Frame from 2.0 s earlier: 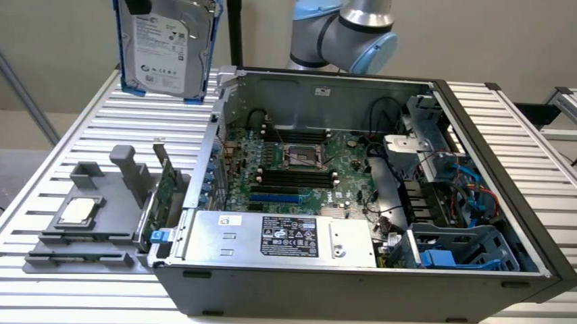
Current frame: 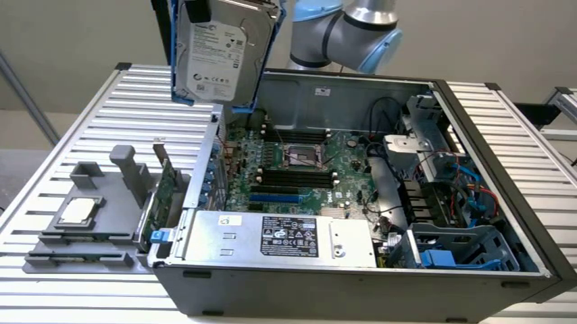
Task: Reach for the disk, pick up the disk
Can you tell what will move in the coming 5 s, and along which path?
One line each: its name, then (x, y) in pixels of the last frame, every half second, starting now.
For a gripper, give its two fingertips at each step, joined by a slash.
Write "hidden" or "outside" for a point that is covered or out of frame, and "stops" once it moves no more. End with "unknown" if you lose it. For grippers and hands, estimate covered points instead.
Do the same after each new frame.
hard drive in blue caddy: (225, 50) (232, 53) (240, 55) (247, 58) (257, 61) (273, 68) (289, 75) (306, 82) (322, 89) (343, 94) (365, 100)
gripper: (203, 7)/(202, 18) (208, 8)/(208, 19) (215, 10)/(215, 22) (224, 14)/(224, 25) (234, 21)/(235, 33) (246, 29)/(248, 42) (262, 37)/(264, 51) (280, 45)/(283, 58) (299, 51)/(303, 65) (322, 56)/(327, 70) (345, 59)/(352, 74)

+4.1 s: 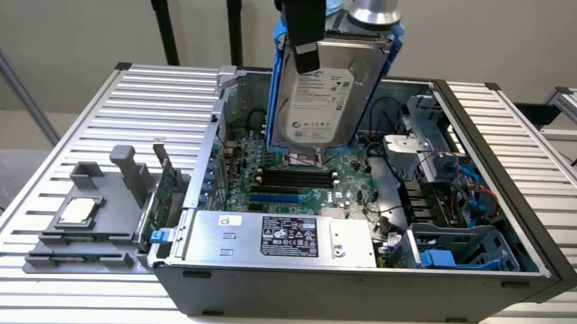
hard drive in blue caddy: (325, 90) (347, 95) (369, 101) (391, 106) (413, 112) (431, 120) (448, 132) (467, 142) (486, 151) (507, 156) (521, 159)
gripper: (303, 52)/(308, 66) (326, 56)/(332, 71) (350, 60)/(357, 75) (374, 65)/(382, 80) (396, 71)/(405, 87) (412, 79)/(422, 96) (429, 88)/(440, 106) (447, 97)/(460, 116) (469, 106)/(484, 126) (496, 111)/(512, 132) (508, 113)/(525, 133)

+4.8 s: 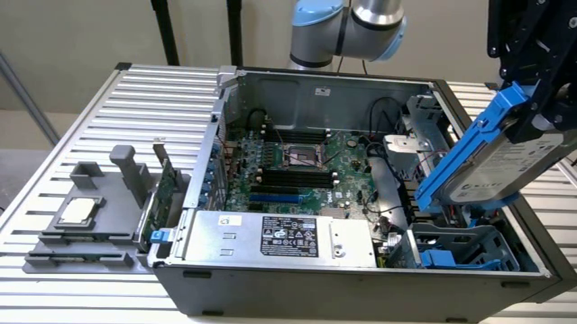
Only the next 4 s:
hard drive in blue caddy: (519, 158) (524, 160) (529, 161) (533, 164) (536, 168) (540, 172) (544, 176) (547, 178) (548, 180)
gripper: (506, 112)/(522, 133) (511, 113)/(527, 134) (517, 115)/(533, 135) (520, 117)/(536, 139) (522, 122)/(537, 143) (525, 126)/(540, 147) (529, 130)/(544, 151) (532, 134)/(547, 156) (532, 134)/(547, 156)

